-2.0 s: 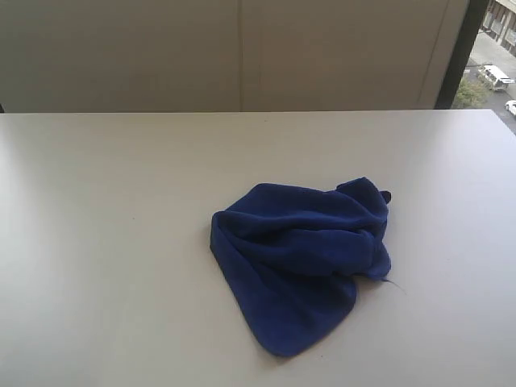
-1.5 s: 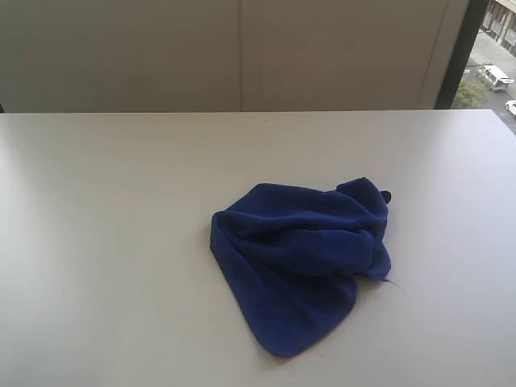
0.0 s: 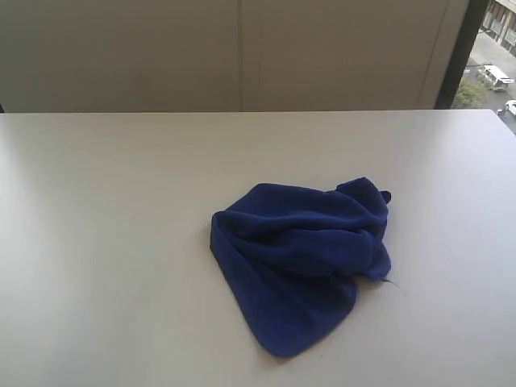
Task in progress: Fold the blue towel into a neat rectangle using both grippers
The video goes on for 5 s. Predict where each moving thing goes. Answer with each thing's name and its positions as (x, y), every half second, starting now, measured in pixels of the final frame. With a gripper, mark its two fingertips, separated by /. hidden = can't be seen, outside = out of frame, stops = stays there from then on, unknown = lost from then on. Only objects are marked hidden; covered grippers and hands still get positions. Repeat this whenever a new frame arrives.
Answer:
robot's left gripper: outside outside (37, 232)/(40, 233) (172, 246)/(174, 247) (247, 267)/(249, 270) (274, 301)/(275, 305) (287, 311)/(287, 321) (280, 295)/(283, 339) (276, 296)/(279, 338) (276, 303)/(278, 323) (281, 296)/(281, 300)

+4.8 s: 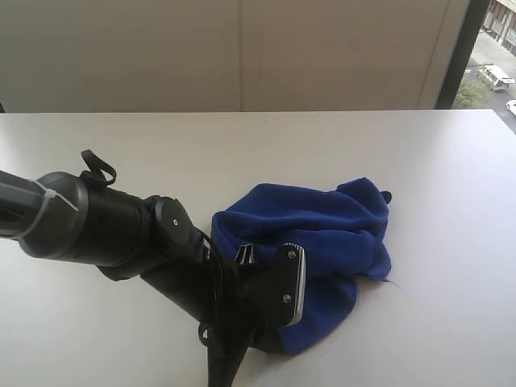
blue towel: (300, 258) (304, 240) (280, 212) (222, 202) (200, 235) (210, 249) stops
robot's left gripper: (277, 312)/(277, 316) (272, 210)/(274, 213) (216, 37)/(219, 41) outside (5, 68)/(10, 70) (26, 117)/(30, 119) stops

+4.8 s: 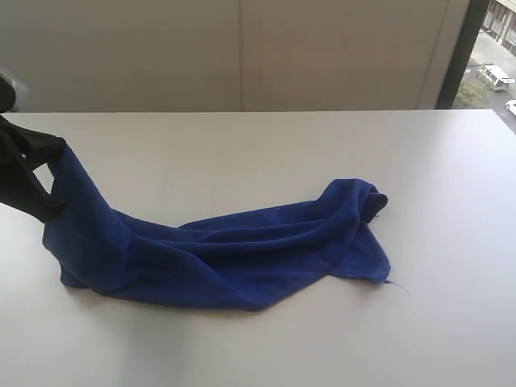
blue towel: (210, 249) (210, 249) (210, 249) (210, 249) (214, 249) (226, 247) (238, 245) (232, 253) (255, 268) stops
robot's right gripper: outside outside (431, 187)/(431, 187) (381, 197)/(409, 203) (376, 205)/(381, 205) (413, 126)/(414, 126) (428, 135)/(429, 135) (427, 244)/(428, 244) (367, 344)/(368, 343) (333, 347)/(366, 347) (352, 265)/(388, 260)

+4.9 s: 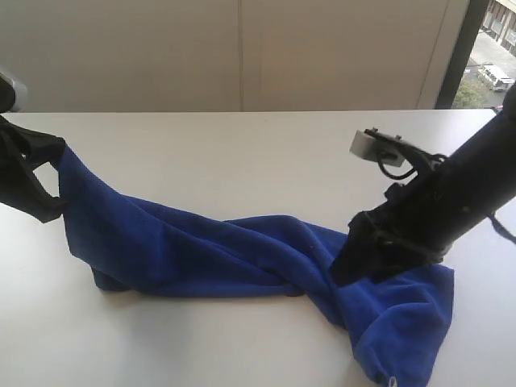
blue towel: (256, 269) (256, 269) (256, 269) (254, 267) (251, 265) (250, 264) (250, 264) (263, 259) (262, 259) (250, 264) (250, 265)
robot's right gripper: (334, 280)/(367, 277) (441, 268)/(482, 266) (418, 279)/(454, 290) (422, 253)/(423, 253) (428, 284)/(430, 284) (406, 278)/(447, 284) (427, 256)/(473, 262) (435, 270)/(442, 271) (385, 206)/(386, 206) (372, 301)/(399, 284) (367, 296)/(408, 298)

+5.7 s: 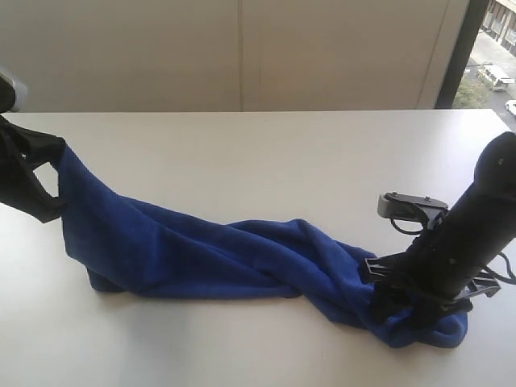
blue towel: (250, 265) (250, 265) (250, 265) (250, 265) (250, 265) (250, 265) (250, 265) (250, 265) (250, 265) (250, 263) (261, 254)
robot's right gripper: (372, 318)/(414, 322) (375, 277)/(418, 281) (370, 300)/(412, 311) (374, 302)/(397, 308) (391, 286)/(400, 287) (381, 287)/(421, 293) (380, 314)/(421, 325) (367, 300)/(404, 313) (381, 304)/(387, 306) (387, 265)/(388, 265) (389, 199)/(390, 199)

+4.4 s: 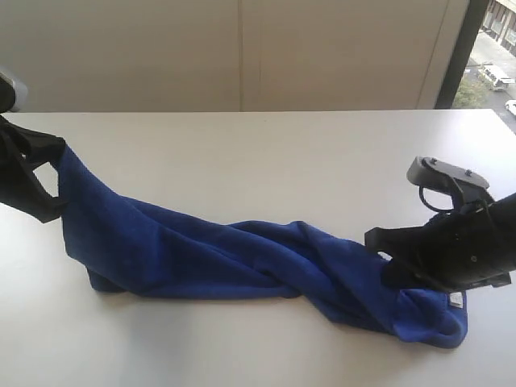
blue towel: (250, 264) (258, 256) (281, 248) (301, 256) (307, 272) (318, 276) (330, 280) (323, 282) stops
robot's left gripper: (28, 118)/(32, 120) (28, 118)/(32, 120) (29, 118)/(33, 120) outside (6, 200)/(10, 201) outside/(30, 253) outside/(3, 236) outside/(11, 235) outside/(22, 227) (1, 278)/(25, 227) (12, 308)/(36, 259)
robot's right gripper: (385, 277)/(385, 277) (389, 212)/(390, 212) (403, 152)/(404, 152) (499, 131)/(500, 131) (485, 145)/(486, 145) (482, 141)/(483, 141) (481, 141)/(482, 141) (463, 154)/(464, 154) stops

